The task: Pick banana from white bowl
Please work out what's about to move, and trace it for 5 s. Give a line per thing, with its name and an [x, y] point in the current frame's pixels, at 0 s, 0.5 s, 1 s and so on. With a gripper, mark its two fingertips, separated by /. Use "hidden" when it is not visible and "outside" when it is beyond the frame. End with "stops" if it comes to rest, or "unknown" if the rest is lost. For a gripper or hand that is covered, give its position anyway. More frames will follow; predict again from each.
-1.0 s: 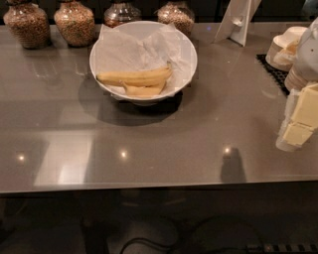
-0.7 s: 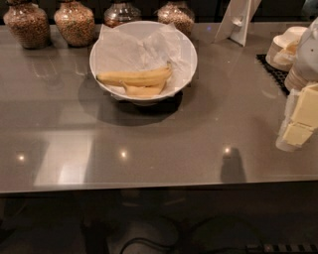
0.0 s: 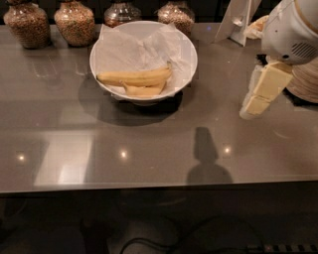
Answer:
robot gripper: [245, 116]/[246, 34] [213, 94]/[213, 21] [195, 85]/[193, 18] [188, 83]/[182, 19] [183, 85]/[172, 22] [175, 85]/[161, 29] [168, 84]/[157, 43] [161, 84]/[153, 56] [156, 89]/[149, 65] [154, 90]/[147, 68] [152, 91]/[146, 70]

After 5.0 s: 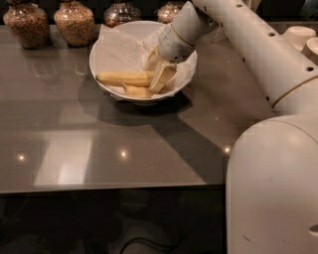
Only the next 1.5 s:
long yellow banana: [134, 78] [132, 75] [131, 69] [131, 64]
robot gripper: [152, 91]/[146, 70] [150, 84]/[144, 66] [151, 76]/[145, 58] [153, 70]/[147, 51]

